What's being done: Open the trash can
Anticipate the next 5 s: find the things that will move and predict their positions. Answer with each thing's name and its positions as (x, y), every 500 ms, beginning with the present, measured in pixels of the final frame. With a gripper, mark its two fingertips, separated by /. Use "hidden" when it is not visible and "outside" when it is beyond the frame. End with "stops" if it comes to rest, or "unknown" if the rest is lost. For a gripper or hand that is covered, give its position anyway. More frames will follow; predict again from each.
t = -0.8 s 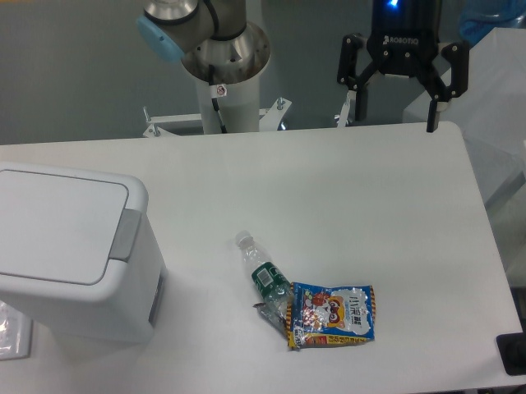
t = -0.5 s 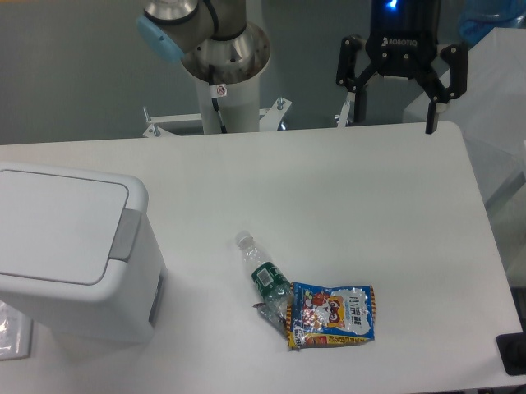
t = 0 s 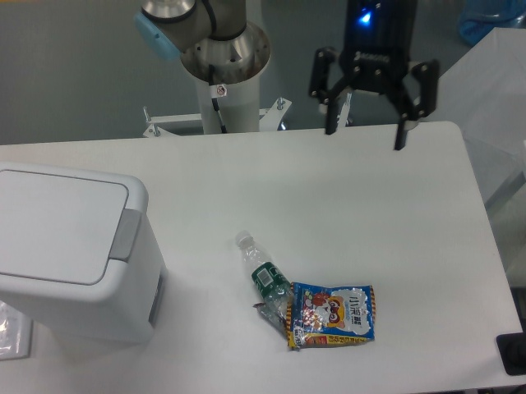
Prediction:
gripper: (392, 171)/(327, 156) (336, 198)/(268, 183) (247, 234)/(180, 214) (225, 256)/(155, 238) (208, 268)/(142, 249) (191, 276)/(127, 255) (188, 277)/(126, 256) (181, 280)/(119, 258) stops

